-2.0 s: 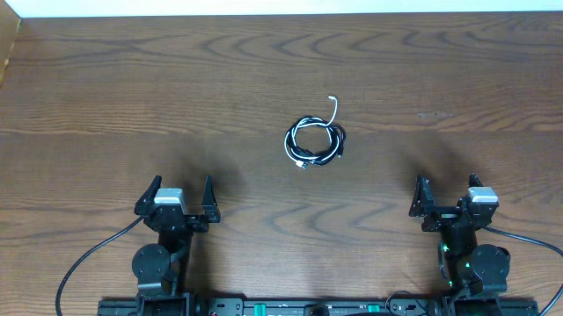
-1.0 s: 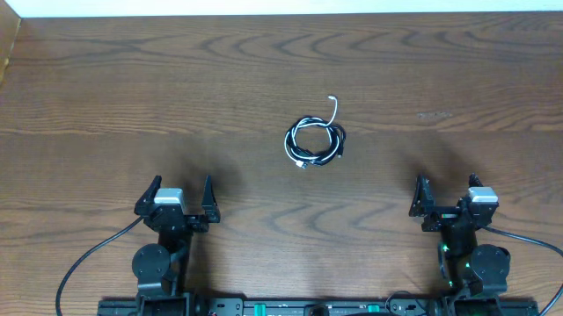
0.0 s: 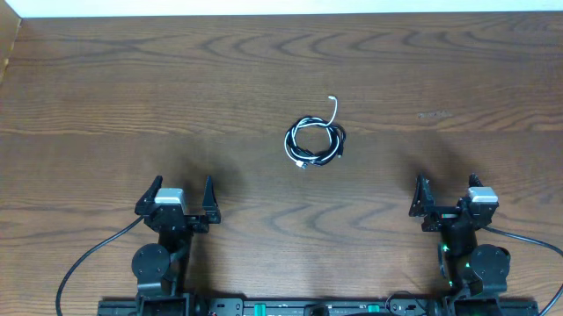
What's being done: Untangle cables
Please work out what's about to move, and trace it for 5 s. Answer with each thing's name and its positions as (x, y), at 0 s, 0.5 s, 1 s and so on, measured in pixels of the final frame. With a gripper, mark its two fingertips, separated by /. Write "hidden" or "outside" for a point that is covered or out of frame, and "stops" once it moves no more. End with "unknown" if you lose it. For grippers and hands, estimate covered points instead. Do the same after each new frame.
robot's left gripper: (164, 177)/(210, 179) (173, 171)/(219, 178) (190, 129)/(233, 142) (198, 112)/(238, 119) (201, 122)/(239, 126) (214, 118)/(251, 121) (255, 87)/(298, 87) (250, 82)/(296, 78) (262, 91)/(303, 84) (261, 101)/(302, 94) (263, 102)/(298, 101)
robot's right gripper: (420, 176)/(468, 177) (420, 176)/(468, 177) (420, 176)/(468, 177) (420, 176)/(468, 177) (420, 176)/(468, 177) (420, 176)/(468, 177) (420, 176)/(468, 177) (420, 176)/(468, 177) (410, 179)/(456, 175) (393, 174)/(434, 162) (389, 116)/(430, 107)

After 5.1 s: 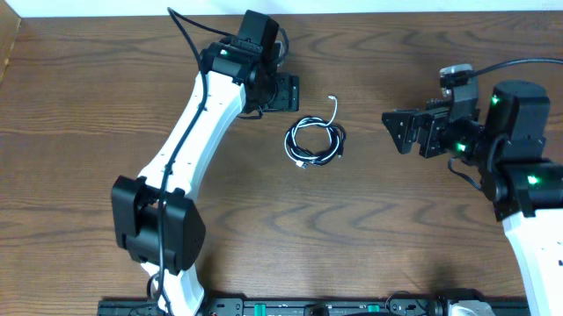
black cable: (316, 141) (316, 141) (316, 141) (316, 141) (322, 141) (334, 131) (347, 129) (347, 141) (325, 141) (320, 135) (322, 127)
white cable: (313, 138) (313, 138) (313, 138) (313, 138) (318, 137) (333, 126) (348, 124) (346, 136) (323, 136) (317, 130) (316, 123)
robot's left gripper: (264, 101)/(298, 101) (276, 118)/(294, 119) (294, 123)/(305, 124) (290, 129)/(302, 130) (293, 134)/(295, 134) (313, 110)/(315, 110) (326, 120)/(328, 120) (327, 126)/(329, 126) (304, 136)/(305, 136) (294, 116)/(295, 116) (294, 117)/(295, 117)
robot's right gripper: (384, 116)/(424, 107) (379, 118)/(416, 112) (380, 119)/(418, 114) (379, 120)/(417, 115) (379, 121)/(417, 116) (382, 115)/(416, 111) (378, 113)/(397, 109) (368, 111)/(389, 107) (358, 141)/(387, 119) (348, 147)/(366, 121) (361, 116)/(369, 103)

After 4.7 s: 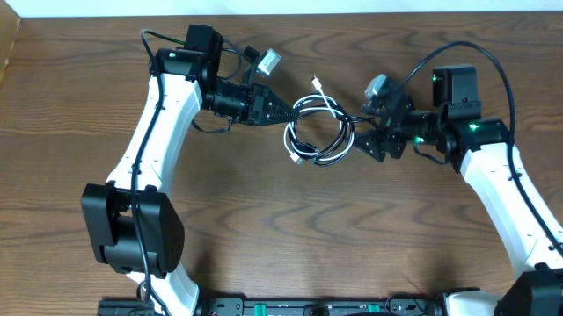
black cable: (322, 131) (322, 124) (313, 124) (304, 124) (304, 127) (320, 135) (329, 131) (336, 124) (353, 135) (376, 133) (372, 141)
white cable: (318, 126) (315, 122) (308, 123) (301, 124) (302, 126) (316, 132) (326, 128) (333, 121) (355, 135) (377, 133) (377, 133)
robot's left gripper: (295, 116)/(296, 116) (291, 117)/(292, 117) (291, 114)/(292, 115) (293, 111)/(294, 111) (296, 111)/(297, 111) (308, 119)/(309, 119) (325, 113)/(326, 112) (329, 109)/(330, 109) (311, 116)/(312, 116) (299, 121)/(331, 123) (306, 128)/(335, 128)
robot's right gripper: (347, 136)/(362, 109) (366, 100)/(366, 100) (344, 111)/(344, 111) (337, 106)/(337, 106) (344, 110)/(359, 106) (335, 118)/(346, 114) (338, 123)/(349, 119) (345, 120)/(353, 119) (380, 140)/(384, 141) stops

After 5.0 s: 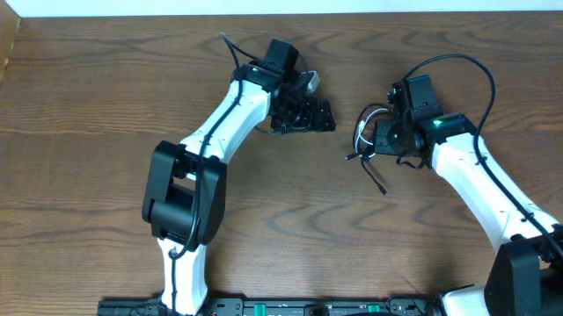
black cable: (372, 141) (371, 142) (372, 142) (372, 142) (372, 142) (372, 142) (369, 139) (362, 120) (358, 111) stops
white cable: (377, 133) (376, 133) (377, 133) (377, 133) (377, 133) (377, 133) (376, 131) (366, 112) (361, 107) (359, 112) (357, 116)
robot's left gripper: (306, 128)/(335, 128) (282, 126)/(307, 121) (283, 124)/(304, 121) (355, 128)/(375, 138) (375, 124)/(397, 137) (379, 128)/(395, 138) (383, 139)/(385, 140) (370, 106)/(371, 106) (362, 104)/(362, 104) (361, 97)/(362, 96) (361, 97)/(362, 96)
robot's right gripper: (380, 139)/(384, 140) (352, 120)/(352, 120) (378, 111)/(389, 113) (443, 103)/(458, 110) (437, 109)/(452, 117) (436, 110)/(452, 118) (436, 111)/(452, 118) (402, 102)/(417, 104) (364, 103)/(373, 101) (355, 109)/(365, 107) (358, 103)/(364, 102)

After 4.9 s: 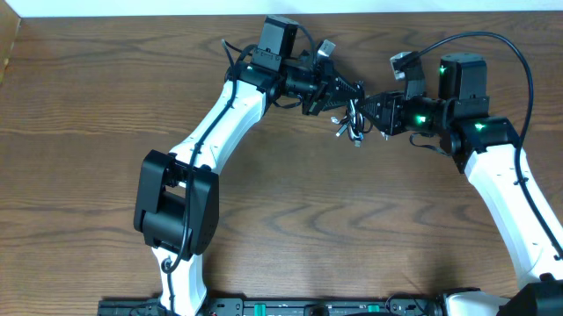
black cable: (357, 112) (357, 112) (363, 111) (379, 114) (374, 110) (348, 117) (345, 122) (345, 125) (345, 127) (351, 126) (351, 130)
white cable: (357, 116) (356, 114) (361, 113) (381, 115) (377, 109) (351, 117) (347, 124) (346, 127) (346, 130) (349, 129) (350, 133)
robot's left gripper: (361, 96)/(362, 96) (359, 95)/(360, 94) (366, 103)/(367, 102) (366, 114)/(366, 114) (353, 109)/(353, 109) (352, 109)/(353, 109) (351, 104)/(352, 104) (352, 105)/(353, 104) (353, 106)/(354, 105) (354, 108)/(354, 107) (352, 113)/(353, 112)
robot's right gripper: (358, 105)/(364, 104) (355, 99)/(356, 99) (390, 105)/(390, 105) (430, 105)/(430, 105) (438, 103)/(453, 110) (387, 104)/(401, 106) (357, 109)/(370, 113) (352, 111)/(367, 115) (361, 115)/(373, 119) (394, 121)/(408, 127) (374, 108)/(392, 100)

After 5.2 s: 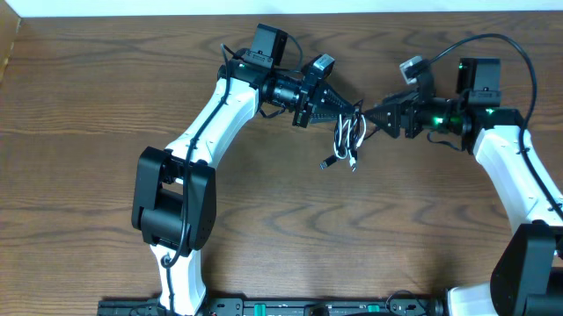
black cable: (350, 133) (347, 135) (343, 122) (367, 107) (364, 105) (354, 106) (338, 70) (351, 75) (367, 91) (372, 104) (375, 120)
white cable: (349, 137) (347, 139) (346, 122) (363, 108) (362, 103) (355, 99) (340, 79) (348, 85) (360, 108) (361, 122) (362, 137)
robot's left gripper: (352, 113)/(353, 112) (352, 112)/(353, 111) (344, 104)/(344, 103) (340, 101)/(340, 99) (345, 86)/(345, 85) (343, 56)/(343, 56) (329, 43)/(329, 43) (349, 64)/(349, 64) (367, 79)/(367, 79) (368, 84)/(369, 83) (389, 98)/(390, 97)
robot's right gripper: (367, 113)/(383, 103) (353, 131)/(365, 115) (370, 106)/(370, 106) (412, 109)/(412, 109) (386, 136)/(386, 136) (348, 177)/(348, 177) (363, 158)/(365, 158) (361, 141)/(384, 133) (395, 103)/(395, 103) (376, 98)/(376, 98) (387, 100)/(387, 100)

